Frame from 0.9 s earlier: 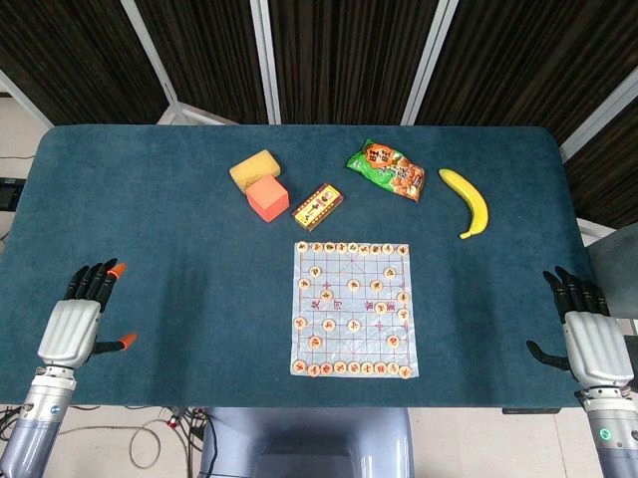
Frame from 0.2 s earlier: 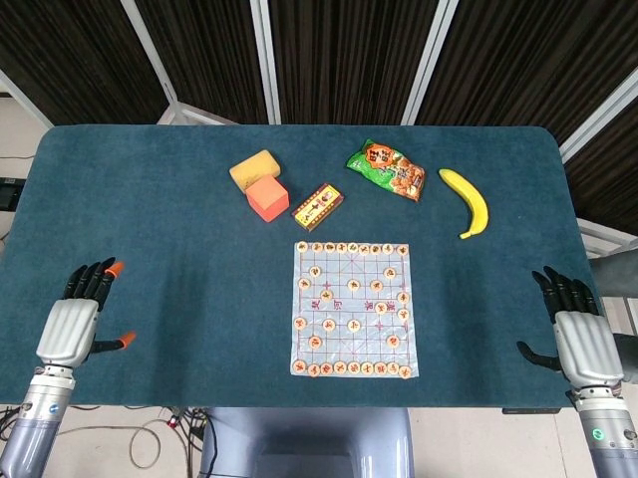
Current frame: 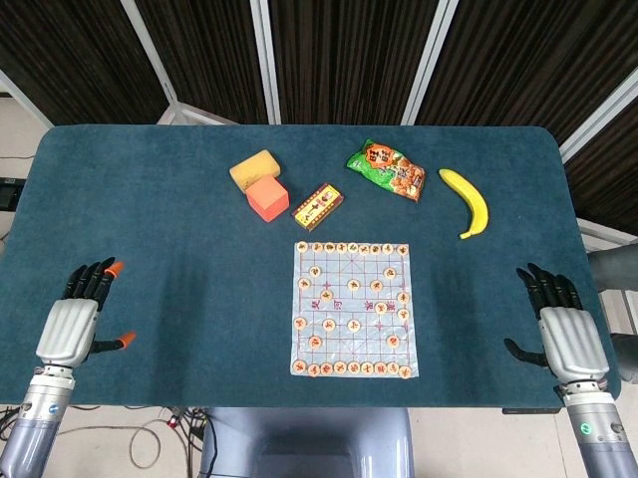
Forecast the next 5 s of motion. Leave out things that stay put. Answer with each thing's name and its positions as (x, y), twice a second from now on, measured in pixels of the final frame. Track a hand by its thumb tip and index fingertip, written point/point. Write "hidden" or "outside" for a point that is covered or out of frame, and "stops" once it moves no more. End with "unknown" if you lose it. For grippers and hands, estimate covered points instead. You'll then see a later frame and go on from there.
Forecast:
right robot hand: (504, 340)/(517, 269) (447, 321)/(444, 260) (419, 330)/(417, 303) (410, 331)/(410, 306) (405, 327)/(406, 307) (403, 324)/(404, 306) stops

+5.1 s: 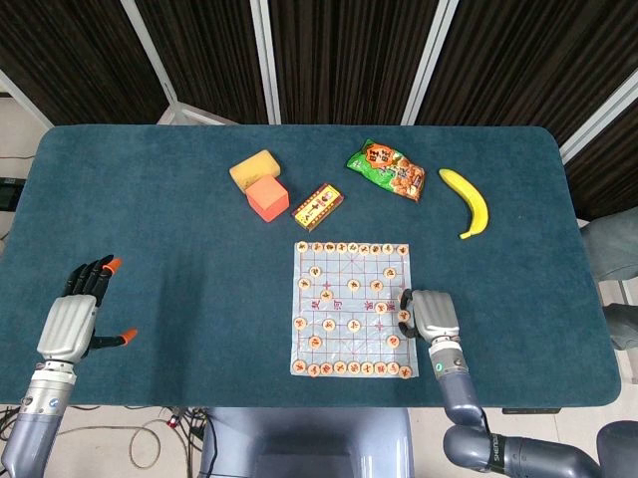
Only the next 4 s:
round wooden chess piece with red character: (404, 316) (404, 318) (402, 310) (403, 297) stops
right robot hand: (401, 323)/(403, 309) (402, 324)/(404, 311) (399, 317)/(402, 303) (401, 304)/(404, 290) (402, 304)/(405, 290) (403, 303)/(406, 289) (404, 303)/(407, 290) (403, 304)/(406, 286) (402, 305)/(404, 280)

